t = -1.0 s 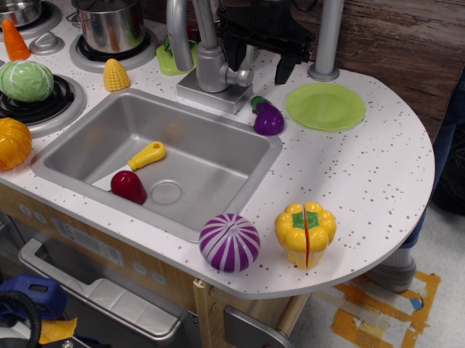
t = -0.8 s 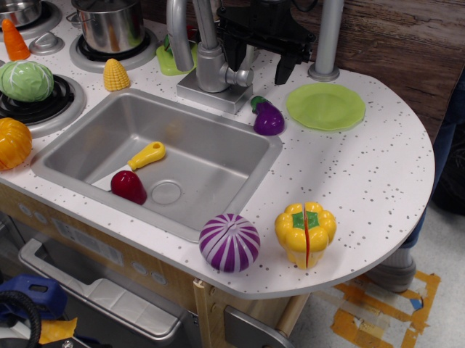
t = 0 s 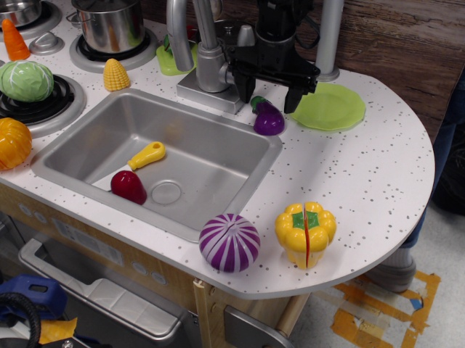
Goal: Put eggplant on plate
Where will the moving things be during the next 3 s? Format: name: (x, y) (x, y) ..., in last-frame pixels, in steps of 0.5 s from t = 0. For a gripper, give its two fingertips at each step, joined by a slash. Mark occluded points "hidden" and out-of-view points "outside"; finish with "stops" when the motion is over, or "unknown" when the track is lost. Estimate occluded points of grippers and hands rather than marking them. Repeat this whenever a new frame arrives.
purple toy eggplant: (267, 117) (267, 117) (267, 117) (267, 117) (267, 109) (279, 96) (306, 91)
black robot gripper: (246, 102)/(288, 113) (244, 116)/(287, 123) (246, 124)/(288, 130) (249, 124)/(288, 130) (252, 116)/(286, 122) (262, 102)/(298, 110) (289, 96)/(326, 103)

